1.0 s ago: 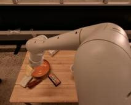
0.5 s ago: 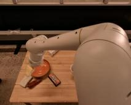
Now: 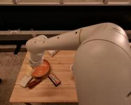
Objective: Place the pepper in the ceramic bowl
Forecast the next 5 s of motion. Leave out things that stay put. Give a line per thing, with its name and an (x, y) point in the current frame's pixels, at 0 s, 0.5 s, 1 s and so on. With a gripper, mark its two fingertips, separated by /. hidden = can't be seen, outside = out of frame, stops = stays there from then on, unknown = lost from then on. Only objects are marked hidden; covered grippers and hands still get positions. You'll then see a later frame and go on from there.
dark red pepper: (34, 84) (34, 84) (34, 84) (34, 84) (34, 84) (34, 84) hidden hidden (34, 84) (35, 84) (37, 83)
robot's right gripper: (28, 77)/(40, 66) (28, 77)/(40, 66) (28, 77)/(40, 66) (25, 79)/(37, 67) (18, 86)/(29, 71) (18, 90)/(27, 75) (13, 98)/(21, 81) (16, 98)/(24, 83) (22, 98)/(30, 84) (27, 96)/(36, 83) (32, 92)/(41, 80)

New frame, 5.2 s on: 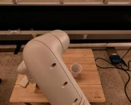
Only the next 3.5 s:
dark red pepper: (38, 83) hidden hidden (44, 82) (42, 72) (41, 66) (40, 65) (38, 68)
robot's right gripper: (33, 92)/(42, 79) (38, 90)/(43, 80) (40, 85)/(41, 83) (40, 82)/(41, 81) (39, 74)/(39, 74) (35, 69)/(39, 64) (31, 68)/(40, 59) (31, 68)/(40, 59)

